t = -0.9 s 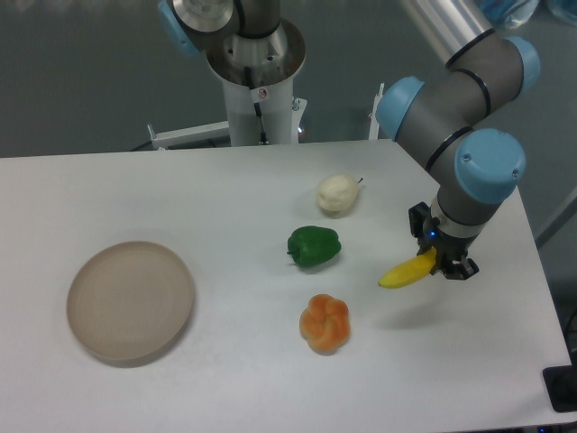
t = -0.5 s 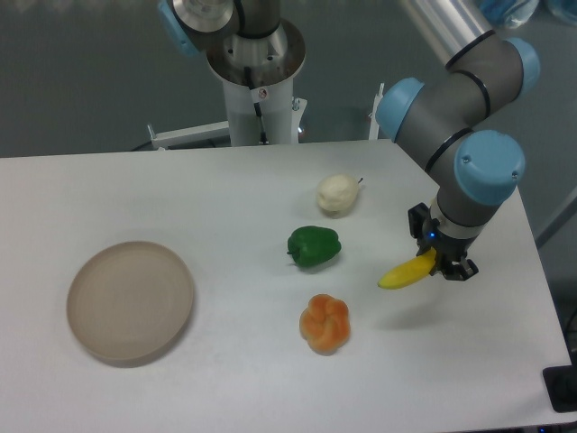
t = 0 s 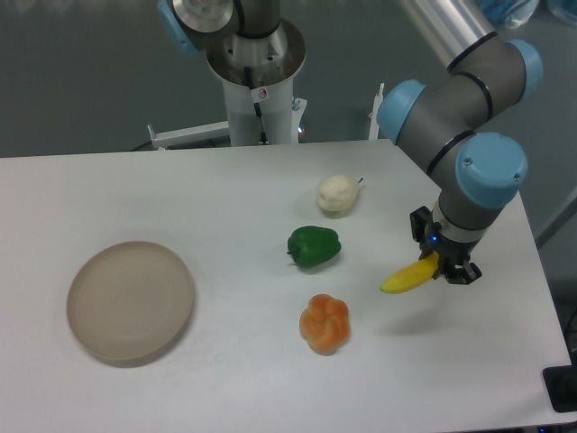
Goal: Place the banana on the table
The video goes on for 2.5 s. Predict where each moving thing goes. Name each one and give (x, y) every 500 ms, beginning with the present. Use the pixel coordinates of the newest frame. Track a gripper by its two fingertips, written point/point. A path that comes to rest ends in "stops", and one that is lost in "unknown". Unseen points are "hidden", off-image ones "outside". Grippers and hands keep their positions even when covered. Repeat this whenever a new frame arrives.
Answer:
yellow banana: (426, 259) (410, 262) (407, 262) (404, 262) stops
gripper: (432, 268)/(432, 268) (417, 270)/(417, 270) (409, 266)/(407, 263) (411, 279)/(396, 259) (435, 290)/(404, 251) (450, 298)/(415, 257)

